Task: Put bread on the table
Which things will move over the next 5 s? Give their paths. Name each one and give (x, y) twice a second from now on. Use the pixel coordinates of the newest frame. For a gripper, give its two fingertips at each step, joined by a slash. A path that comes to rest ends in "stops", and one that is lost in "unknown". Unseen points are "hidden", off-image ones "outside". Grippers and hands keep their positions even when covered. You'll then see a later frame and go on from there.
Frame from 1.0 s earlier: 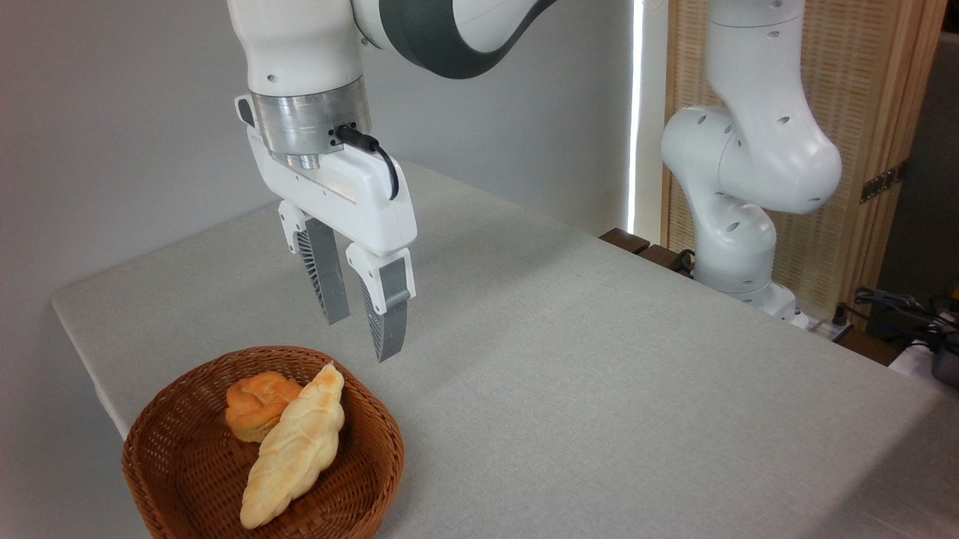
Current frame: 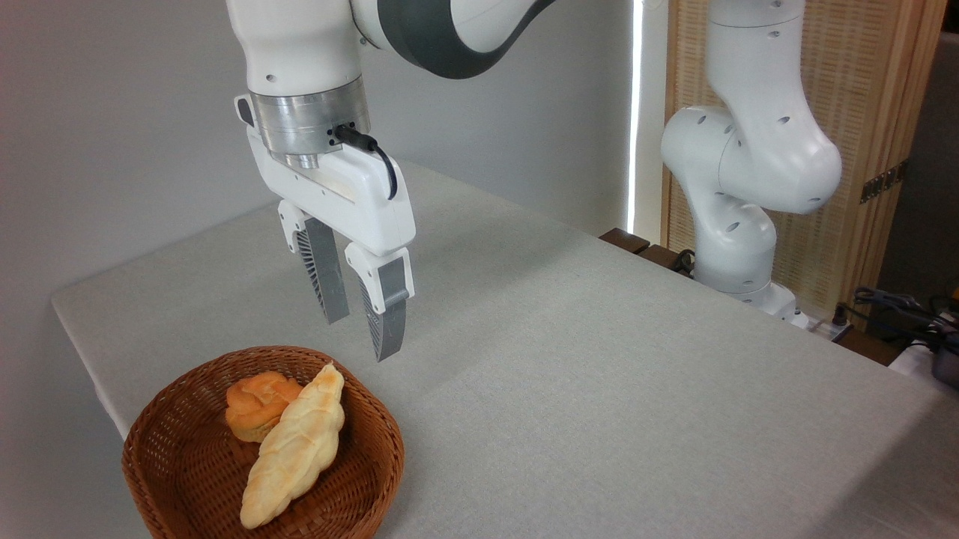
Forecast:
long pale braided bread: (297, 446) (297, 446) (297, 446) (297, 446) (297, 446) (297, 446) (294, 446) (292, 447) (289, 449) (255, 421) (274, 373)
robot gripper: (339, 320)/(388, 356) (339, 320)/(388, 356) (339, 320)/(388, 356) (330, 332)/(381, 368) (297, 363)/(353, 400) (268, 418)/(336, 447) (252, 451)/(323, 476) (249, 459)/(319, 484) (252, 458)/(310, 481) (224, 427)/(276, 450) (245, 375)/(294, 401)

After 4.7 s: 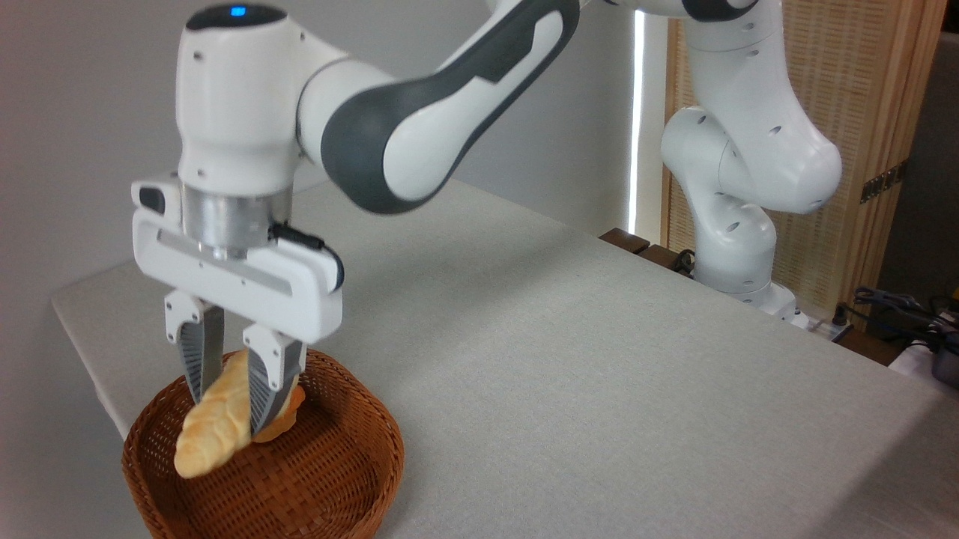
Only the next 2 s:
long pale braided bread: (234, 403) (300, 352) (367, 302) (397, 316) (400, 342)
robot gripper: (204, 407)/(258, 431) (272, 353)/(318, 381) (340, 300)/(378, 330) (364, 287)/(400, 316) (357, 288)/(395, 317)

